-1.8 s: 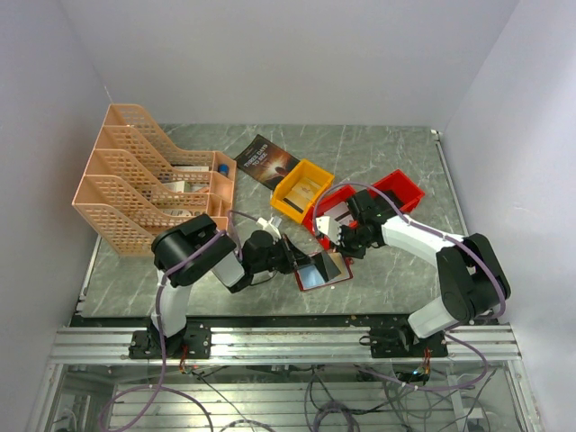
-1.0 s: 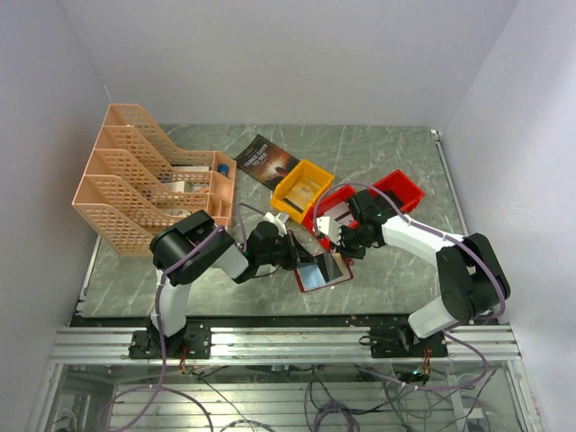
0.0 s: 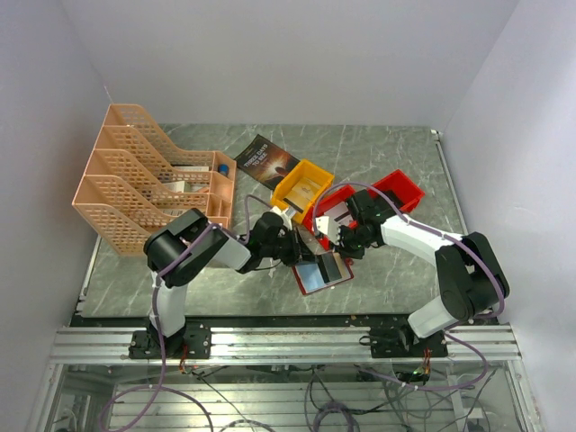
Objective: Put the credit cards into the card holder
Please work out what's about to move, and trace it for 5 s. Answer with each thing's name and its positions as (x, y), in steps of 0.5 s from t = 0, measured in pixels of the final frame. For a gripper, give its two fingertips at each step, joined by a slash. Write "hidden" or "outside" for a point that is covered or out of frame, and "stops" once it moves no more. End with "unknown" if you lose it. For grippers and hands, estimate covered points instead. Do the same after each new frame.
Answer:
black credit card: (328, 267) (331, 266) hidden hidden hidden hidden (340, 262) stops
robot's left gripper: (318, 262)/(318, 262) (320, 261)/(320, 261) (319, 263)/(320, 262) (319, 263)/(321, 262) (319, 263)/(322, 261) (318, 262)/(322, 260) (307, 248)/(312, 248) (270, 245)/(282, 244) (286, 267)/(299, 263) (294, 283)/(309, 278) (301, 275)/(314, 268)
robot's right gripper: (342, 257)/(342, 255) (341, 257)/(342, 255) (330, 256)/(330, 252) (315, 277)/(314, 276) (322, 272)/(321, 271) (330, 267)/(330, 266) (340, 255)/(340, 250) (347, 259)/(349, 250) stops

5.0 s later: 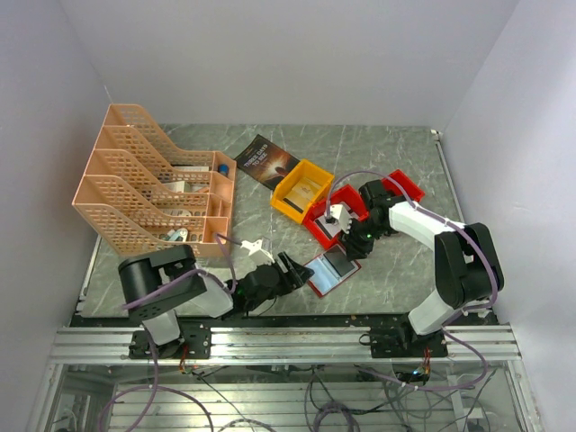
red leather card holder: (331, 271) (332, 271) (341, 264) (342, 262) (343, 262) (343, 262) (343, 262) (341, 262) (337, 263) (334, 267) (326, 277)
robot's left gripper: (299, 276)/(313, 270) (306, 273)/(317, 268) (329, 267)/(339, 266) (334, 266)/(344, 265) (337, 262)/(343, 262) (336, 262)/(342, 262) (336, 262)/(341, 262) (331, 259)/(338, 259) (329, 258)/(334, 258) (332, 259)/(337, 259) (326, 273)/(331, 273)
robot's right gripper: (348, 259)/(350, 253) (348, 259)/(350, 253) (347, 260)/(348, 254) (353, 252)/(355, 246) (361, 247)/(363, 240) (360, 252)/(362, 245) (357, 251)/(358, 250) (352, 247)/(352, 246) (342, 253)/(342, 253) (343, 256)/(343, 255) (334, 268)/(335, 267)

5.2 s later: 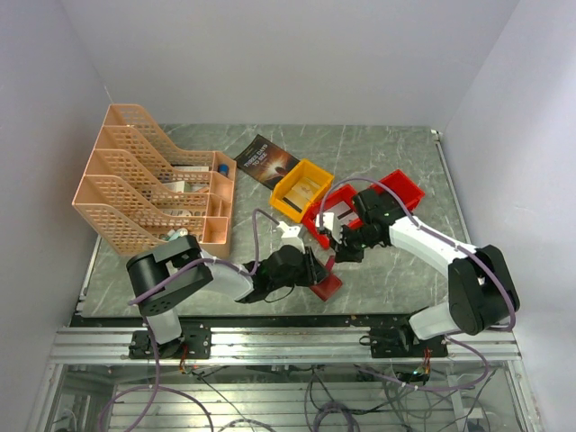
robot's left gripper: (324, 273)/(328, 273) (319, 263)/(319, 263) (317, 264)/(317, 264) (316, 264)/(316, 264) (316, 264)/(316, 264) (316, 264)/(316, 264) (317, 264)/(317, 264) (317, 264)/(317, 264) (317, 264)/(317, 264) (321, 260)/(321, 260) (317, 275)/(317, 275)
robot's right gripper: (336, 260)/(336, 259) (330, 259)/(330, 258) (329, 259)/(328, 257) (328, 261)/(328, 255) (328, 260)/(328, 256) (327, 259)/(327, 255) (327, 257)/(327, 256) (326, 256)/(326, 255) (324, 266)/(324, 265) stops

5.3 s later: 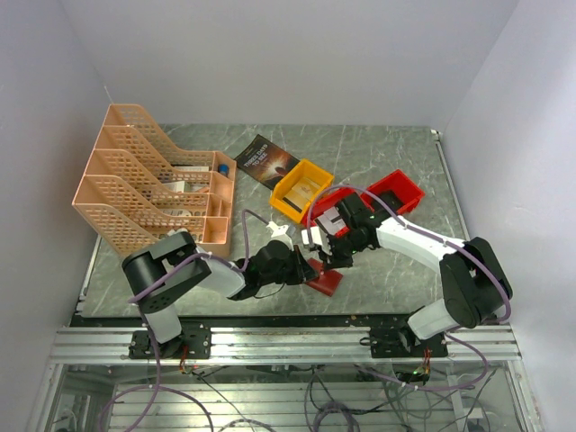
robot's left gripper: (318, 275)/(318, 275) (319, 275)/(319, 275) (318, 275)/(318, 275) (318, 275)/(318, 275) (315, 274)/(315, 274) (314, 274)/(314, 274) (314, 273)/(314, 273) (314, 272)/(314, 272) (298, 265)/(302, 264) (301, 267)/(307, 266) (304, 265)/(304, 265)

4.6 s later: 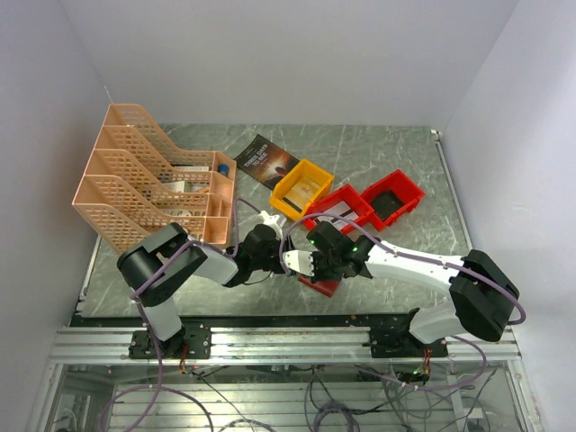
red leather card holder: (320, 280) (314, 278) (297, 272) stops
robot's left gripper: (302, 267)/(307, 266) (300, 265)/(300, 265) (275, 263)/(277, 262) (283, 263)/(283, 263) (290, 266)/(290, 266) (293, 265)/(293, 265) (293, 265)/(293, 265) (293, 265)/(293, 265) (290, 265)/(290, 265) (259, 200)/(283, 204) (229, 149)/(262, 155)
robot's right gripper: (321, 275)/(321, 274) (316, 272)/(316, 271) (295, 265)/(295, 265) (297, 268)/(297, 267) (299, 269)/(299, 268) (300, 271)/(299, 271) (300, 272)/(299, 271) (300, 272)/(299, 270) (310, 267)/(306, 252) (346, 175)/(368, 149) (376, 113)/(412, 97)

